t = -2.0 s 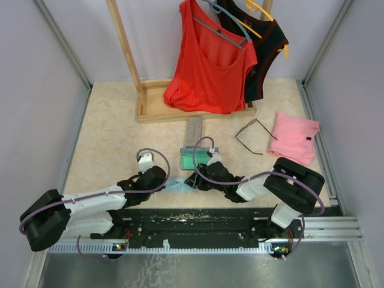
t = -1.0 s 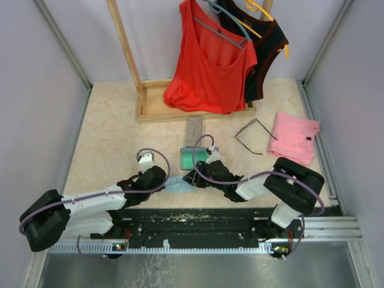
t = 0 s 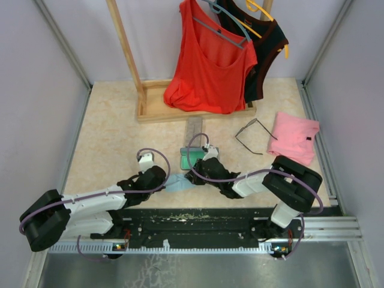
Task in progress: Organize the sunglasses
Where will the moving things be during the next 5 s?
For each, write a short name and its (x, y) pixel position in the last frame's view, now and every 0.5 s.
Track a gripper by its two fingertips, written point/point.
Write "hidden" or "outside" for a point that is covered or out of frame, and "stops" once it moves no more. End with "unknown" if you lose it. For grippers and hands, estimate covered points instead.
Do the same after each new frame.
light blue cleaning cloth: (179, 183) (182, 184) (190, 192) (193, 204) (197, 194) (200, 186) stops
robot's left gripper: (162, 180)/(162, 180) (166, 180)/(166, 180) (174, 193)/(174, 193) (176, 199)/(176, 199) (177, 183)/(177, 183) stops
robot's right gripper: (185, 175)/(185, 175) (187, 171)/(187, 171) (196, 185)/(196, 185) (204, 199)/(204, 199) (208, 182)/(208, 182) (210, 174)/(210, 174) (203, 172)/(208, 173) (208, 171)/(214, 172) (206, 178)/(212, 178) stops

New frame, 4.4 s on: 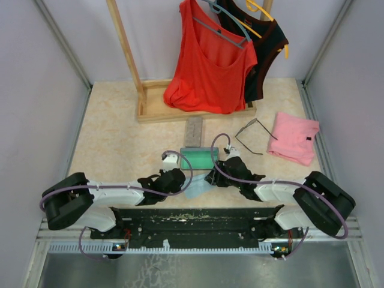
light blue cleaning cloth: (200, 186) (199, 186) (199, 186) (199, 186) (198, 186) (198, 186) (198, 186) (197, 186) (196, 185) (194, 193) (194, 198)
robot's left gripper: (179, 181)/(179, 181) (179, 180)/(179, 180) (179, 181)/(179, 181) (179, 181)/(179, 181) (179, 181)/(179, 181) (179, 181)/(179, 181) (180, 181)/(180, 181) (180, 181)/(180, 181) (181, 179)/(181, 179) (180, 190)/(180, 190) (176, 195)/(176, 195)
robot's right gripper: (206, 178)/(211, 178) (204, 177)/(209, 178) (203, 178)/(209, 178) (204, 177)/(209, 177) (201, 176)/(206, 176) (202, 181)/(207, 181) (204, 182)/(206, 182) (206, 183)/(206, 183) (205, 176)/(206, 176) (203, 189)/(203, 189) (204, 192)/(204, 192)

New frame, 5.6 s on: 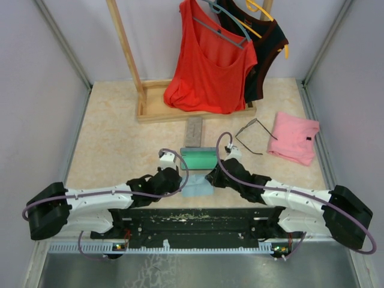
robot's left gripper: (181, 178)/(181, 178) (182, 182)/(182, 182) (183, 184)/(183, 184) (182, 186)/(182, 186) (183, 187)/(183, 187) (183, 188)/(183, 188) (184, 189)/(184, 189) (178, 188)/(183, 188) (174, 182)/(182, 183) (175, 180)/(183, 181) (178, 180)/(185, 181)
robot's right gripper: (206, 176)/(207, 176) (209, 180)/(209, 180) (209, 182)/(209, 182) (209, 183)/(209, 183) (211, 186)/(211, 186) (211, 187)/(211, 187) (212, 188)/(212, 188) (213, 187)/(218, 187) (215, 181)/(221, 181) (212, 180)/(219, 178) (211, 176)/(218, 175)

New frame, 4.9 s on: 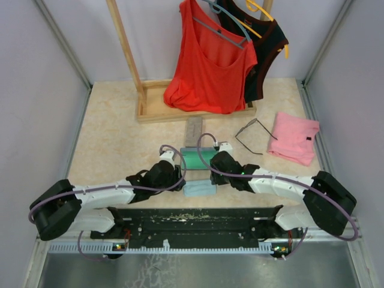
robot's left gripper: (178, 180)/(185, 181) (178, 181)/(185, 182) (181, 180)/(188, 181) (182, 182)/(189, 182) (182, 182)/(189, 183) (183, 183)/(187, 183) (187, 184)/(188, 184) stops

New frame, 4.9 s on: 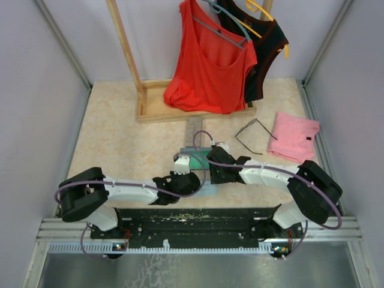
light blue cleaning cloth: (201, 188) (201, 188) (201, 188) (201, 188) (201, 189) (201, 187) (201, 181) (201, 176) (200, 172) (200, 168) (200, 165)
robot's left gripper: (187, 185)/(187, 185) (187, 185)/(187, 185) (187, 185)/(187, 185) (187, 185)/(187, 185) (187, 184)/(187, 184) (186, 181)/(186, 181) (185, 178)/(185, 178) (187, 169)/(187, 169) (186, 165)/(186, 165) (186, 162)/(186, 162) (187, 159)/(187, 159)
robot's right gripper: (212, 180)/(218, 179) (210, 181)/(216, 180) (210, 181)/(215, 180) (209, 180)/(210, 180) (209, 182)/(209, 181) (211, 178)/(211, 178) (210, 172)/(210, 172) (213, 168)/(213, 168) (213, 165)/(213, 165) (212, 160)/(212, 160) (213, 159)/(213, 159)

